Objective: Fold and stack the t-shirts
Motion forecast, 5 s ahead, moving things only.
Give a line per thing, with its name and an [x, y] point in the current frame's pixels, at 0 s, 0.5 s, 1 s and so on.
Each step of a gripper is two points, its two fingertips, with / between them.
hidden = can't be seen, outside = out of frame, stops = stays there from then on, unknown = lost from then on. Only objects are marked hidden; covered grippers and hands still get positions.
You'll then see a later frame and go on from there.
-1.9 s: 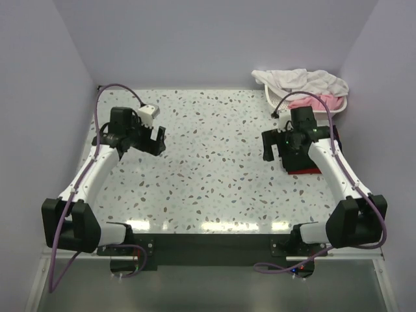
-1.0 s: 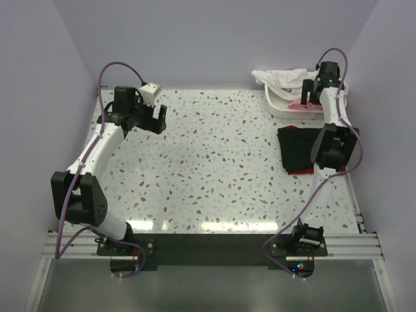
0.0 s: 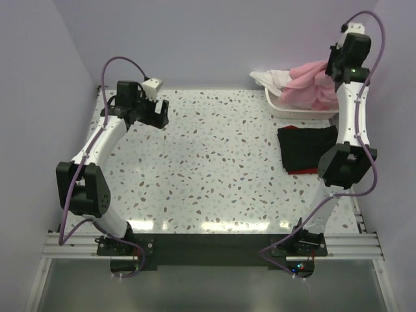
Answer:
pink t-shirt: [311, 87] [275, 52] [198, 154] [198, 159] [198, 159] [198, 159] [198, 159] [197, 158] [198, 148] [177, 129] [176, 131]
robot's left gripper: [149, 114]/[168, 121] [146, 106]/[166, 111] [138, 113]/[157, 120] [146, 142]/[156, 150] [181, 163]/[183, 174] [203, 181]/[199, 191] [208, 193]/[202, 201] [211, 193]/[211, 193] [221, 109]/[221, 109] [152, 70]/[152, 70] [144, 83]/[144, 83]
robot's right gripper: [333, 67]/[333, 67] [288, 27]/[288, 27] [270, 98]/[291, 93] [231, 158]/[241, 148] [234, 178]/[243, 169] [246, 168]/[258, 164] [248, 170]/[260, 167] [252, 169]/[264, 165] [251, 165]/[264, 162] [234, 159]/[246, 155] [219, 152]/[228, 149]

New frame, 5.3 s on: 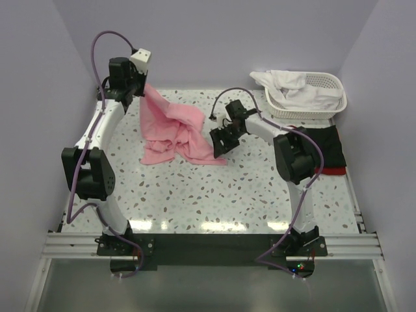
pink t-shirt: [175, 131] [179, 128] [179, 131] [161, 154] [160, 155] [160, 156] [165, 151] [176, 141] [174, 146] [178, 157] [178, 157]
robot's left gripper: [143, 85]/[143, 85] [141, 84]/[141, 84] [118, 91]/[118, 91] [111, 108]/[111, 108] [116, 115]/[116, 115] [117, 120]/[117, 120] [117, 116]/[117, 116] [107, 85]/[107, 85] [105, 109]/[105, 109] [127, 130]/[127, 130] [128, 132]/[128, 132]
robot's right gripper: [215, 158]/[223, 154] [229, 149]/[229, 149] [241, 157]/[241, 156] [238, 163]/[242, 152] [202, 165]/[209, 157] [192, 156]/[201, 149] [196, 160]/[196, 160] [238, 109]/[238, 108] [244, 158]/[248, 153] [241, 162]/[245, 157] [228, 173]/[229, 168]

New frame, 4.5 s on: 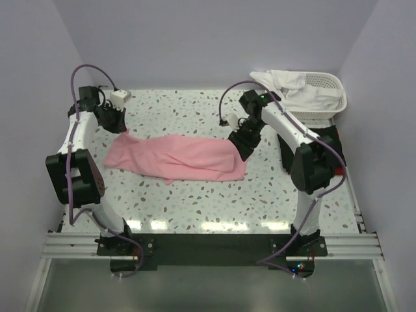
pink t-shirt: [178, 157] [178, 157] [178, 157] [177, 153] [175, 129] [176, 110] [176, 110] [179, 146] [188, 164] [191, 157] [190, 153]
robot's left gripper: [126, 130]/[126, 130] [128, 132]/[128, 132] [127, 132]/[127, 132] [127, 128]/[127, 128] [108, 83]/[108, 83] [88, 60]/[88, 60] [57, 71]/[57, 71] [31, 59]/[31, 59] [112, 109]/[112, 109] [128, 102]/[128, 102] [134, 110]/[134, 110]
robot's right gripper: [242, 161]/[246, 155] [227, 173]/[229, 168] [228, 175]/[230, 169] [230, 166]/[230, 166] [245, 100]/[245, 99] [256, 67]/[257, 66] [304, 72]/[304, 71] [323, 77]/[324, 76] [259, 104]/[260, 104] [246, 101]/[247, 101] [246, 99]/[246, 99]

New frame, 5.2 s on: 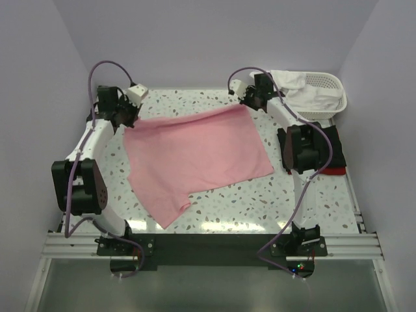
robot's left gripper: [137, 118]/[137, 118] [142, 146]/[142, 146] [144, 155]/[144, 155] [145, 141]/[149, 144] [137, 144]/[141, 145] [128, 132]/[134, 133] [126, 138]/[133, 139] [128, 143]/[134, 143] [127, 140]/[127, 140] [127, 137]/[134, 138] [155, 140]/[164, 145]
robot's right gripper: [250, 103]/[250, 102] [254, 119]/[254, 119] [255, 121]/[255, 121] [254, 117]/[257, 106] [246, 138]/[249, 129] [248, 140]/[253, 130] [252, 151]/[258, 141] [254, 151]/[259, 142] [255, 154]/[260, 144] [251, 150]/[256, 140] [248, 144]/[255, 135]

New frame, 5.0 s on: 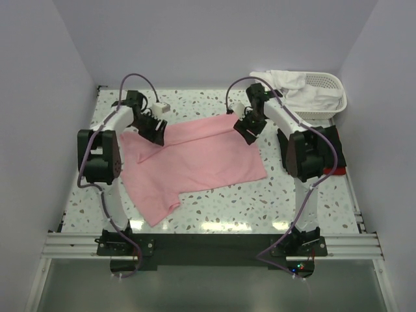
robot's left gripper: [155, 140]/[164, 145] [160, 145]/[166, 150] [163, 152]/[167, 160] [148, 153]/[154, 158] [146, 154]/[151, 160] [144, 146]/[151, 151] [166, 145]/[173, 152] [168, 150]/[169, 151] [168, 151]/[168, 151] [166, 148]/[166, 148] [149, 142]/[155, 147]
robot's right gripper: [249, 144]/[255, 135] [249, 143]/[256, 135] [248, 141]/[254, 133] [247, 135]/[253, 127] [244, 129]/[249, 121] [239, 131]/[244, 124] [241, 129]/[245, 122] [243, 128]/[245, 123] [245, 126]/[245, 125] [247, 127]/[247, 127] [244, 135]/[247, 125]

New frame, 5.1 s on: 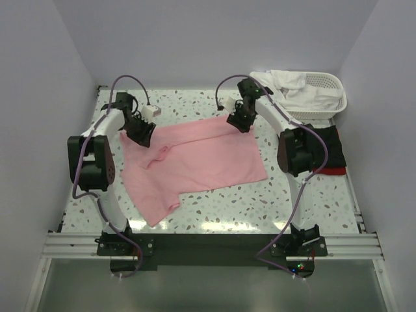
pink t-shirt: [187, 162] [186, 157] [185, 150] [185, 150] [185, 150] [185, 149] [186, 149] [192, 148] [191, 144] [191, 141] [191, 139]
robot's left gripper: [144, 142]/[150, 146] [142, 139]/[147, 142] [144, 129]/[151, 134] [141, 166]/[146, 174] [138, 176]/[142, 186] [140, 193]/[142, 205] [139, 193]/[139, 193] [136, 159]/[136, 159] [140, 138]/[140, 138] [139, 134]/[139, 134] [138, 128]/[138, 128]
robot's right gripper: [242, 132]/[245, 123] [244, 138]/[248, 131] [243, 141]/[248, 131] [251, 177]/[252, 171] [252, 175]/[253, 171] [253, 174]/[254, 171] [254, 172]/[254, 172] [258, 160]/[258, 160] [255, 150]/[255, 150] [254, 142]/[254, 142] [255, 139]/[255, 139]

